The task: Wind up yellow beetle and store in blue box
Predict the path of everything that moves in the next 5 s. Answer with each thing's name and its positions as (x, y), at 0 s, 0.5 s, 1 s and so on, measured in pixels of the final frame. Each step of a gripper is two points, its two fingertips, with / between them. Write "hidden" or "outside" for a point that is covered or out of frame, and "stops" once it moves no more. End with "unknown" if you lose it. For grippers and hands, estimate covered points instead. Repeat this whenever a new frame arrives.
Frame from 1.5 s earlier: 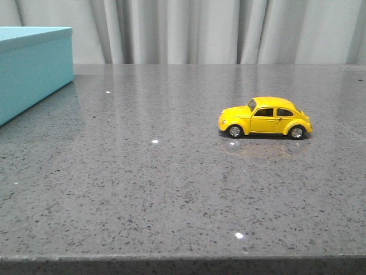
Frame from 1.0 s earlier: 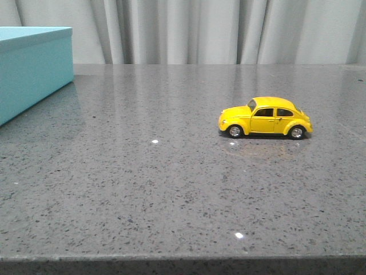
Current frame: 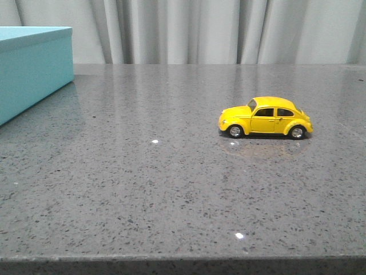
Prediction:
right gripper: outside outside outside outside outside outside outside outside (303, 32)/(364, 38) (254, 81)/(313, 85) (248, 104)/(304, 107)

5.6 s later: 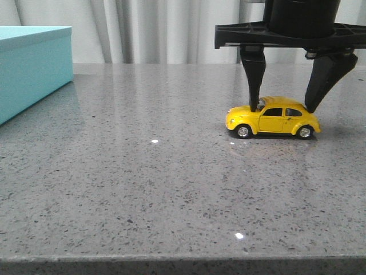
yellow toy beetle car: (273, 118) (281, 118) (316, 119) (341, 120) (330, 119) (149, 115) (39, 113) (35, 113) stops
left gripper: outside outside outside outside outside outside outside outside (20, 28)/(22, 14) (34, 66)/(39, 44) (38, 101)/(49, 79)
right gripper: (253, 111)/(310, 112) (261, 112)/(319, 112) (301, 111)/(351, 109) (340, 112)/(360, 110) (364, 112)/(365, 111) outside outside outside outside outside outside

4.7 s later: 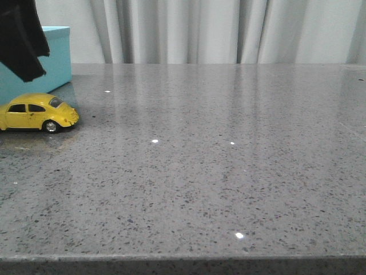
yellow toy beetle car: (35, 113) (35, 113) (48, 87) (60, 61) hidden hidden hidden hidden hidden hidden hidden
left gripper: (35, 77)/(43, 56) (40, 117)/(53, 94) (56, 85)/(65, 67) (72, 53)/(78, 40) outside outside outside outside outside outside outside

